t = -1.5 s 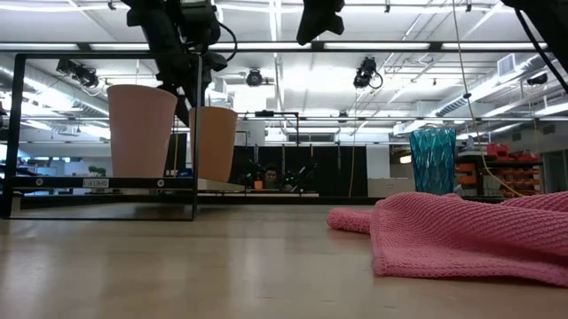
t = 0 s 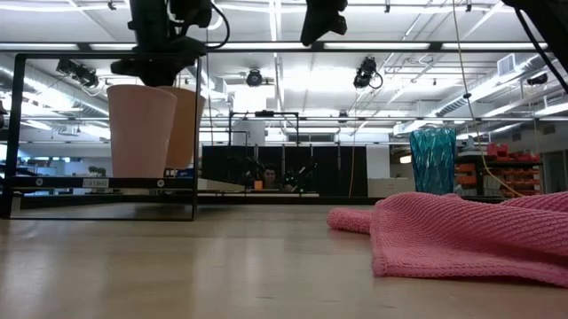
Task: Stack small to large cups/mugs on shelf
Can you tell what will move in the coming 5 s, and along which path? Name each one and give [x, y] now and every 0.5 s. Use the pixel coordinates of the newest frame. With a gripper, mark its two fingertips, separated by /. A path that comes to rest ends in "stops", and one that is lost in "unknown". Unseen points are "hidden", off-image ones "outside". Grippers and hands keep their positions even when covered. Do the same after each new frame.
orange cup: [177, 128] [178, 135] [180, 143] stops
robot's left gripper: [164, 108]/[165, 108] [167, 112]/[169, 111] [166, 120]/[168, 120] [165, 120]/[169, 120] [164, 121]/[170, 120] [167, 120]/[175, 119] [164, 97]/[173, 93] [166, 80]/[174, 75] [170, 77]/[177, 72] [170, 76]/[178, 71] [178, 73]/[186, 67]
robot's right gripper: [304, 41]/[305, 45] [304, 36]/[305, 40] [307, 37]/[309, 41] [307, 37]/[309, 41] [307, 37]/[309, 41] [307, 37]/[309, 41] [314, 39]/[315, 42] outside outside outside [465, 74]/[470, 76]

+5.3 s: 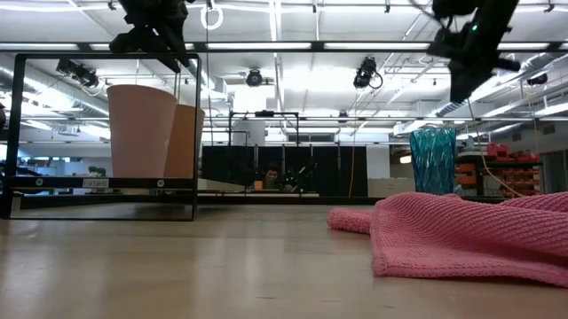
translucent blue tumbler: [434, 167] [434, 167] [434, 167] [434, 167] [428, 163] [421, 158] [406, 150] [352, 131] [298, 113] [275, 149] [273, 161]
robot's right gripper: [450, 103]/[455, 104] [444, 119]/[450, 121] [447, 129]/[457, 130] [442, 135]/[452, 136] [442, 141]/[450, 141] [444, 141]/[445, 141] [421, 114]/[421, 114] [359, 59]/[359, 59] [316, 92]/[316, 92] [291, 124]/[291, 124] [288, 134]/[288, 134]

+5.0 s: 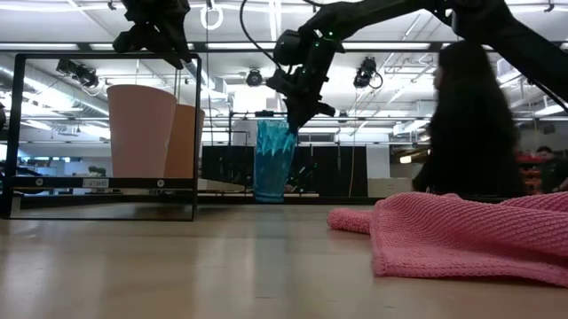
robot's left gripper: [181, 69]/[188, 63] [182, 69]/[189, 63] [185, 67]/[192, 61] [208, 57]/[215, 50] [239, 65]/[246, 58] [253, 57]/[258, 50] [275, 76]/[280, 69] [264, 99]/[270, 96] [260, 126]/[267, 123] [259, 134]/[266, 131] [263, 145]/[270, 142]
robot's right gripper: [288, 134]/[288, 134] [288, 136]/[289, 136] [288, 135]/[289, 136] [285, 134]/[289, 136] [284, 132]/[289, 134] [290, 98]/[296, 102] [333, 74]/[340, 77] [368, 107]/[374, 112] [377, 105]/[383, 111] [373, 102]/[379, 108] [371, 100]/[377, 106]

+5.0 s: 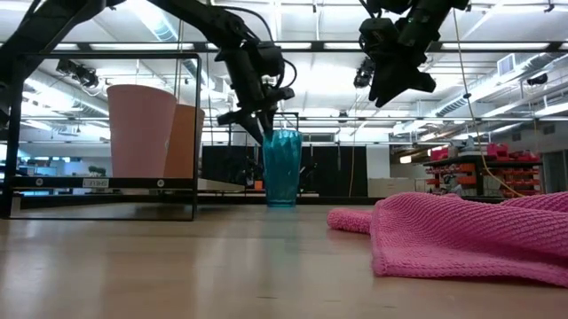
translucent blue tumbler: [282, 167] [284, 165] [259, 155] [227, 143] [202, 135] [201, 139] [201, 141] stops
robot's left gripper: [263, 145]/[270, 142] [266, 143]/[267, 143] [257, 103]/[258, 103] [207, 76]/[207, 76] [195, 113]/[196, 113] [192, 116]/[192, 116] [193, 122]/[193, 122] [188, 124]/[191, 124] [182, 123]/[188, 122] [180, 90]/[187, 88] [209, 24]/[214, 18]
robot's right gripper: [371, 100]/[377, 106] [370, 100]/[376, 106] [371, 100]/[377, 106] [371, 100]/[376, 106] [370, 99]/[375, 105] [364, 96]/[369, 102] [364, 96]/[368, 102] [364, 96]/[368, 102] [363, 96]/[368, 102] [363, 95]/[368, 101] [369, 10]/[372, 24]

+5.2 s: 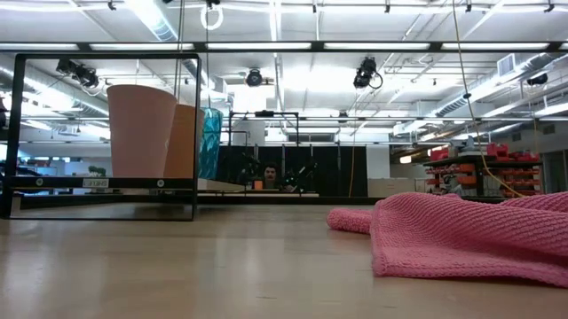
robot's left gripper: [217, 6]/outside outside outside outside outside [157, 13]/[162, 12] [119, 1]/[126, 1] outside [66, 17]/[74, 17] [42, 29]/[52, 28] [66, 66]/[75, 65]

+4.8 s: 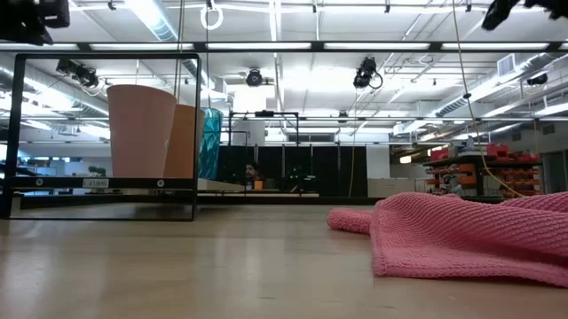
robot's left gripper: [45, 41]/[54, 41] [100, 72]/[106, 69] [123, 84]/[127, 80] [122, 93]/[127, 90] [122, 97]/[128, 93] [122, 112]/[128, 110] stops
robot's right gripper: outside outside outside outside [463, 11]/[454, 20] [434, 85]/[431, 90] stops

